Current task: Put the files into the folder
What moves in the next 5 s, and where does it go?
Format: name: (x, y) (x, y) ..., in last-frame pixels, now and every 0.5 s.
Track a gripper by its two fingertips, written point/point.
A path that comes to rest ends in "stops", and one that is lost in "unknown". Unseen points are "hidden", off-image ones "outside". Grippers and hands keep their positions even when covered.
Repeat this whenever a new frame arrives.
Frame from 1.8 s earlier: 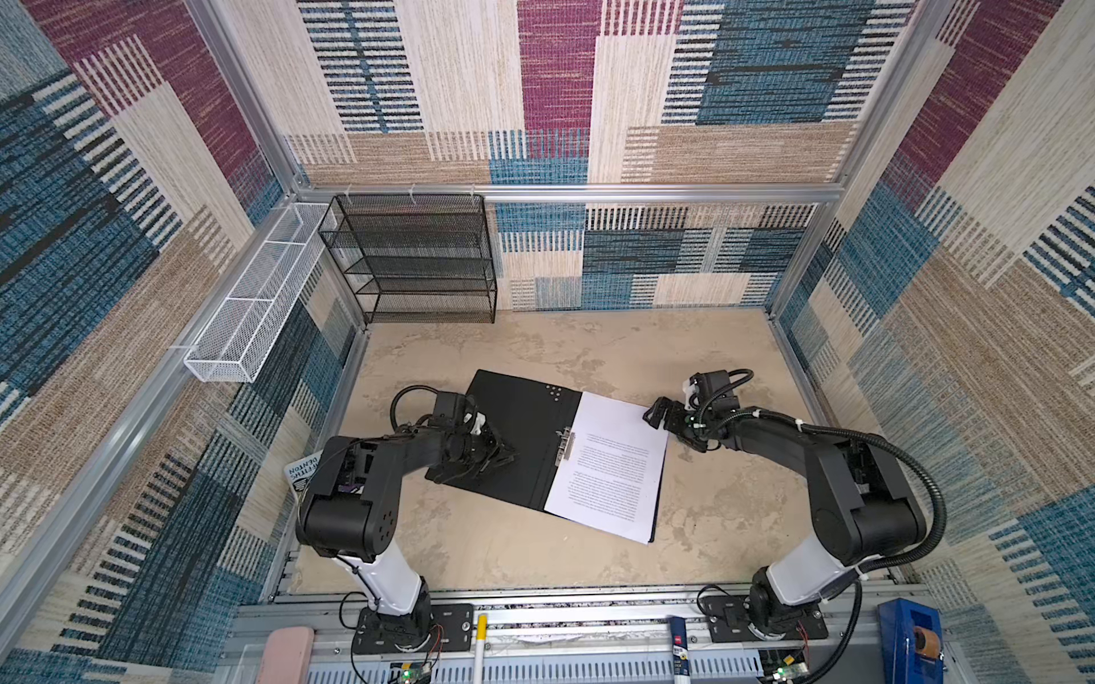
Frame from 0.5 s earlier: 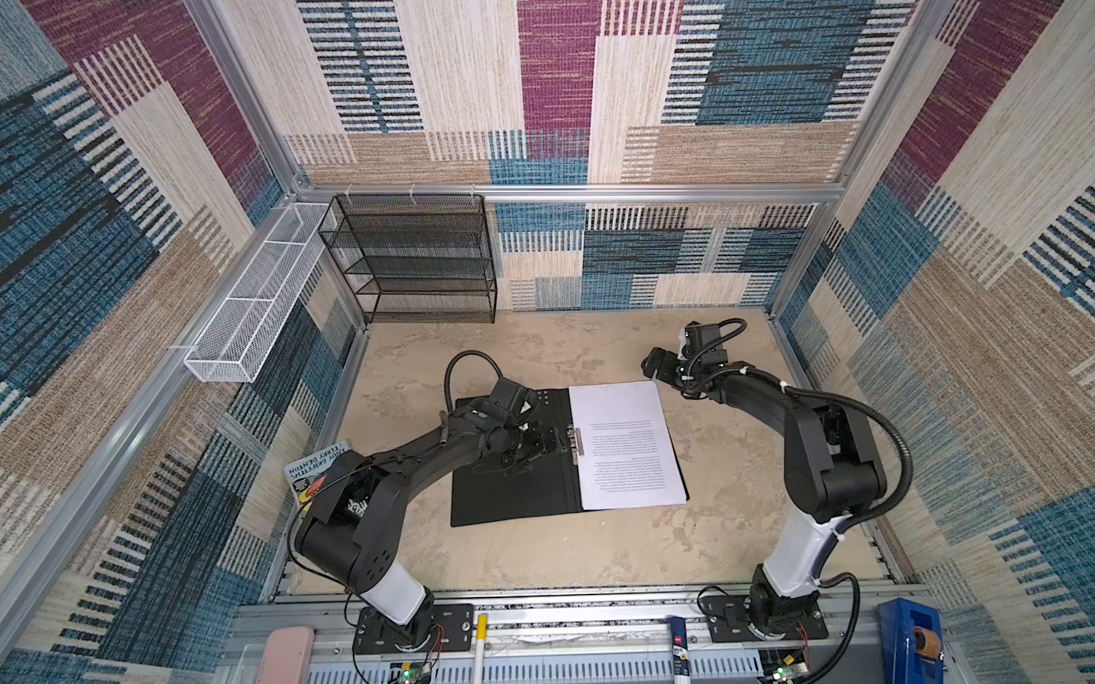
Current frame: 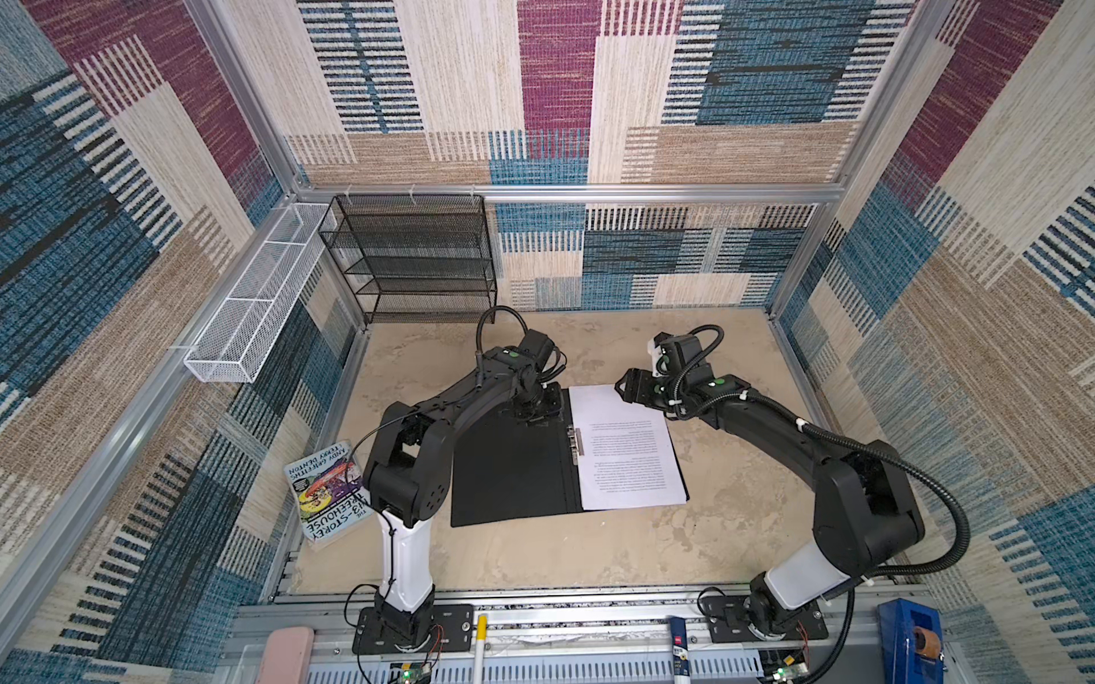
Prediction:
right gripper: (616, 386)/(624, 400) (614, 404)/(628, 416) (606, 409)/(619, 421) (582, 430)/(597, 438) (572, 433)/(585, 441) stops

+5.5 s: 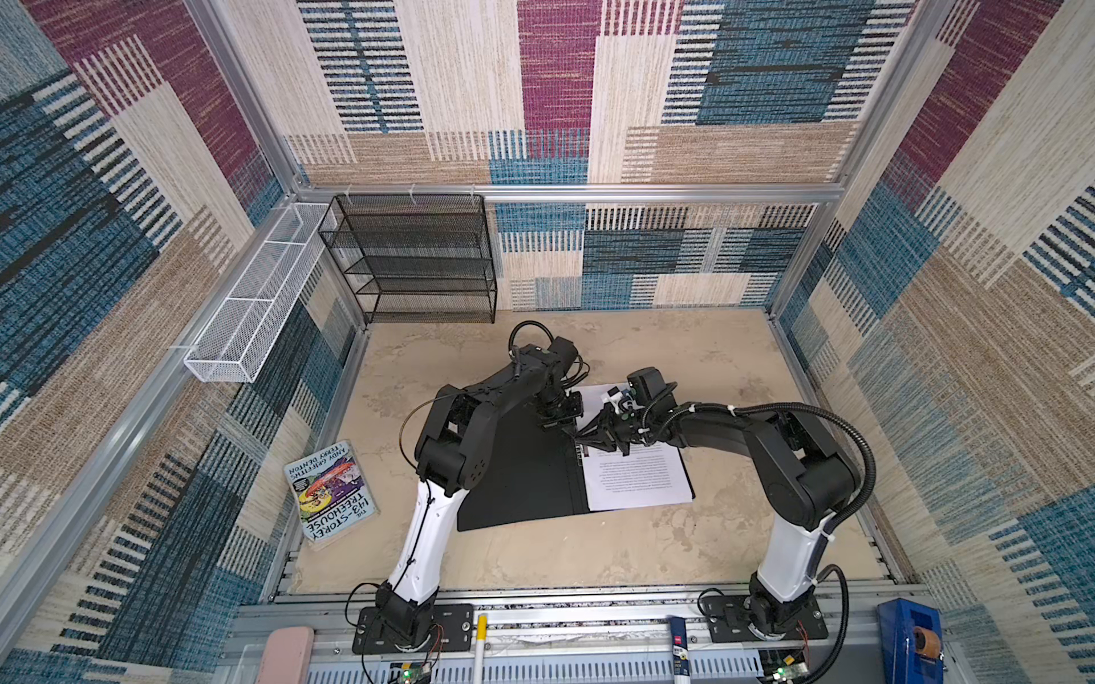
right gripper: (571, 434)/(582, 443) (578, 445)/(587, 451) (578, 445)/(587, 452) (578, 447)/(587, 454) (579, 449)/(588, 456) (583, 454)/(592, 461) (583, 460)/(592, 465) (580, 458)/(589, 465) (578, 451)/(587, 462) stops

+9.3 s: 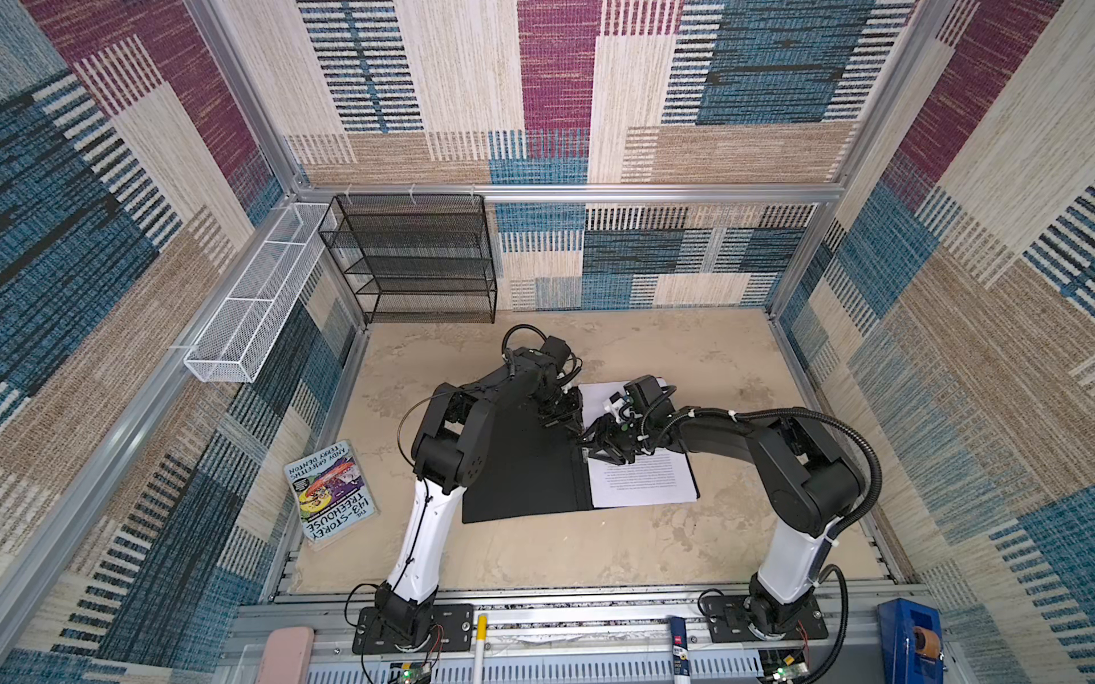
right gripper: (580, 439)/(589, 457) (579, 434)/(586, 448) (577, 428)/(584, 439) (576, 427)/(583, 437) (575, 428)/(583, 438) (573, 431)/(583, 440) (573, 433)/(583, 441) (576, 435)/(584, 444) (587, 450)/(595, 458) (591, 456)/(600, 463) (594, 458)/(602, 466)

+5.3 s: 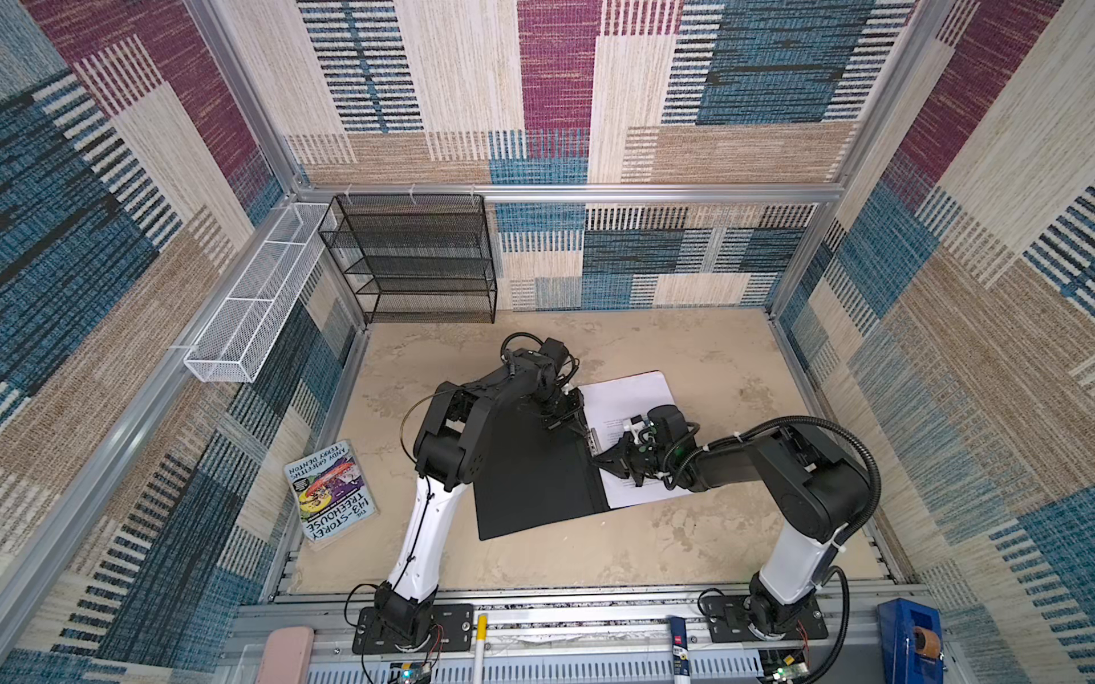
orange folder with black interior: (582, 453) (583, 453) (581, 452) (581, 451) (582, 451) (582, 451) (582, 451) (581, 443) (558, 446) (544, 451) (544, 451)
left gripper: (580, 424)/(558, 429) (580, 424)/(558, 429) (579, 423)/(556, 428) (579, 422)/(557, 427) (553, 432)/(537, 440) (508, 448)/(503, 460) (488, 445)/(488, 458) (493, 411)/(493, 426) (534, 373)/(554, 393) (506, 364)/(524, 371) (440, 424)/(455, 434)
right gripper: (594, 458)/(602, 467) (597, 458)/(605, 467) (593, 460)/(602, 468) (590, 450)/(599, 465) (610, 435)/(620, 453) (645, 420)/(655, 435) (660, 409)/(672, 423) (649, 406)/(665, 423) (632, 410)/(653, 433) (672, 369)/(683, 393) (717, 410)/(707, 438)

